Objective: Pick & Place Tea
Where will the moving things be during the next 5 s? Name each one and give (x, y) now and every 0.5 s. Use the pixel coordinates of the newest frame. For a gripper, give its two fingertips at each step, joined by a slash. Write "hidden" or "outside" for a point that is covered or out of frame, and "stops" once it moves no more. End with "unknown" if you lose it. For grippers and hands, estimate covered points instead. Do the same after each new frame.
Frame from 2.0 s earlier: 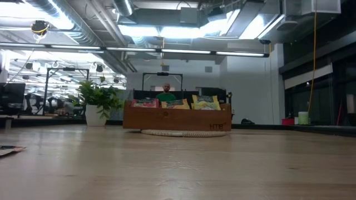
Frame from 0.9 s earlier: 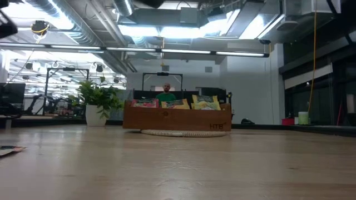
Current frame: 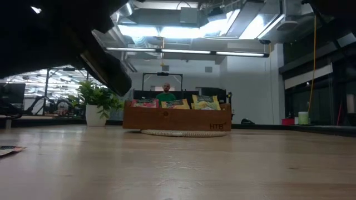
orange tea packet: (4, 151) (4, 151) (4, 151) (3, 150) (1, 150) (0, 150) (0, 150) hidden (0, 143) (1, 117) (52, 77)
robot's left gripper: outside outside outside outside outside outside outside outside outside outside (50, 66)/(50, 66)

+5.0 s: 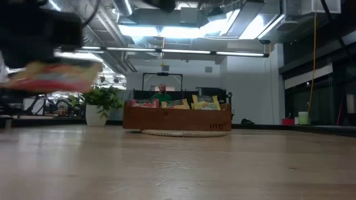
orange tea packet: (52, 77) (154, 65) (163, 77) (174, 87) (174, 97) (174, 98) (176, 103) (176, 109) stops
robot's left gripper: (50, 66)/(50, 66) (140, 56)/(140, 56) (154, 69)/(154, 69) (163, 78)/(163, 78) (165, 89)/(165, 88) (164, 89)/(164, 89) (165, 91)/(166, 88) (167, 61)/(167, 61) (168, 13)/(168, 13) outside outside

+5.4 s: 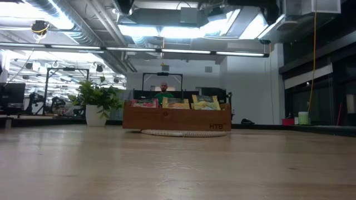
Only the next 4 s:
robot's left gripper: outside outside outside (132, 15)/(132, 15) (113, 24)/(112, 24) (113, 33)/(112, 33) stops
robot's right gripper: (224, 3)/(225, 4) (255, 22)/(255, 23) (263, 22)/(262, 23) (258, 32)/(258, 33) (258, 34)/(258, 35) (272, 33)/(271, 34) (278, 38)/(278, 39) (293, 46)/(292, 48) (294, 47)/(292, 48)

